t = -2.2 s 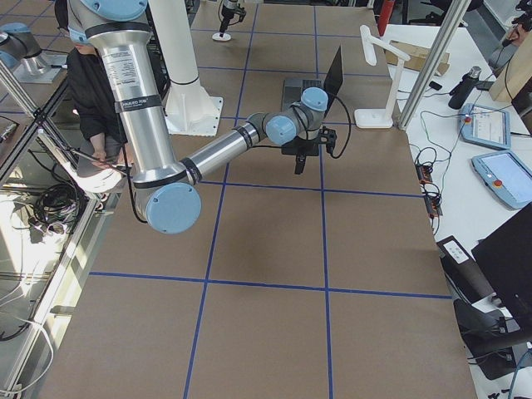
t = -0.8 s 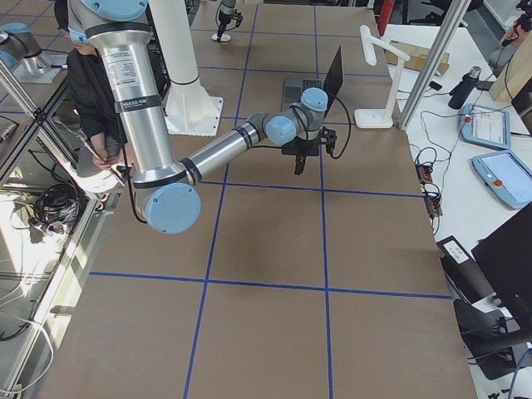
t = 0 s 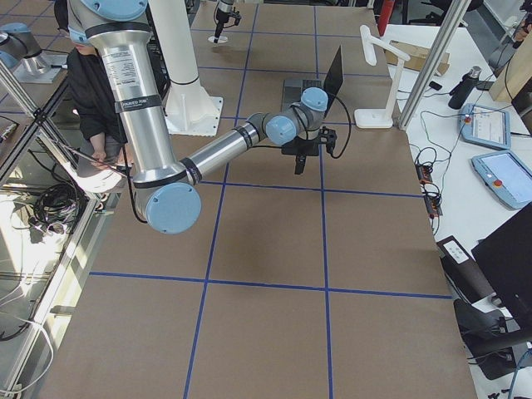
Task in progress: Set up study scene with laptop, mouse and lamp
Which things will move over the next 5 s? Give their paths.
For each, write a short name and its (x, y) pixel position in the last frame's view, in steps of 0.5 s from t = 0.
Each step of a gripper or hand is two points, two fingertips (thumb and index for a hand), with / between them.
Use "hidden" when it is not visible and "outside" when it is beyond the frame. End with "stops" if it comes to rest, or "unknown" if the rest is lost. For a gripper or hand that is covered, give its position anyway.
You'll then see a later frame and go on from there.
white computer mouse: (218, 39) (219, 51) (234, 67) (254, 82) (275, 97) hidden hidden hidden hidden hidden hidden
human hand on the right: (119, 163)/(117, 169) (119, 163)/(117, 169) (118, 163)/(116, 169) outside outside outside outside outside outside (107, 160)/(100, 164) (107, 160)/(100, 164)
robot's left gripper: (213, 39)/(212, 43) (210, 48)/(209, 53) (228, 65)/(229, 70) (255, 79)/(256, 85) (276, 99)/(278, 107) (291, 113)/(292, 122) (299, 120)/(299, 129) (299, 122)/(298, 131) (295, 125)/(293, 134) (294, 125)/(293, 134) (298, 120)/(295, 133)
robot's right gripper: (299, 156)/(297, 174) (299, 157)/(297, 175) (297, 162)/(295, 180) (299, 166)/(296, 185) (300, 170)/(297, 189) stops

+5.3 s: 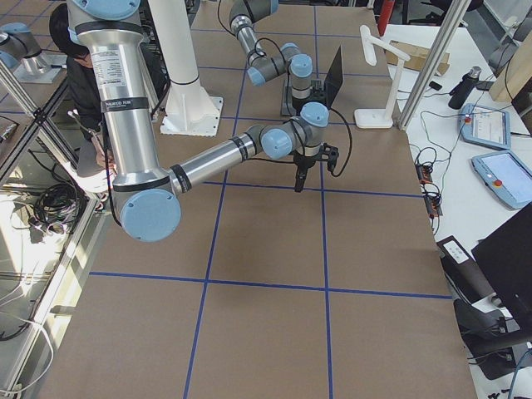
human hand on the right: (107, 160)/(100, 164) outside outside (119, 162)/(117, 169) (119, 162)/(117, 169) (118, 162)/(117, 169) (118, 162)/(116, 169) (118, 162)/(116, 169) (117, 162)/(113, 168) (116, 161)/(109, 167) (116, 161)/(109, 167)
robot's left gripper: (303, 113)/(301, 127) (298, 79)/(296, 90) (303, 30)/(298, 39) outside outside outside outside outside stops
robot's right gripper: (302, 173)/(299, 191) (310, 180)/(307, 198) (307, 200)/(307, 222) (292, 229)/(289, 255) (284, 238)/(278, 266) (278, 246)/(270, 274) (277, 248)/(268, 275) (277, 248)/(268, 276) (278, 251)/(269, 279) (283, 251)/(274, 278) (289, 241)/(278, 267)

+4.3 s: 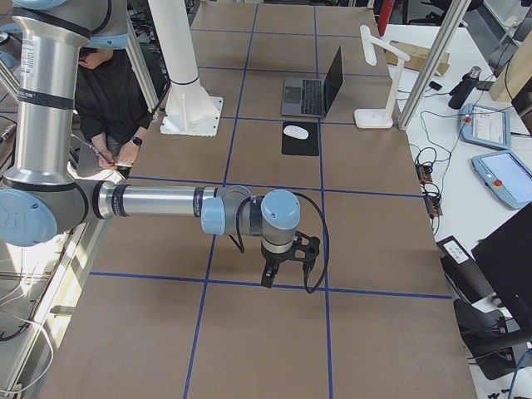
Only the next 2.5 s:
robot's right gripper: (279, 254)/(270, 281) (289, 243)/(278, 269) (288, 239)/(280, 266) stops

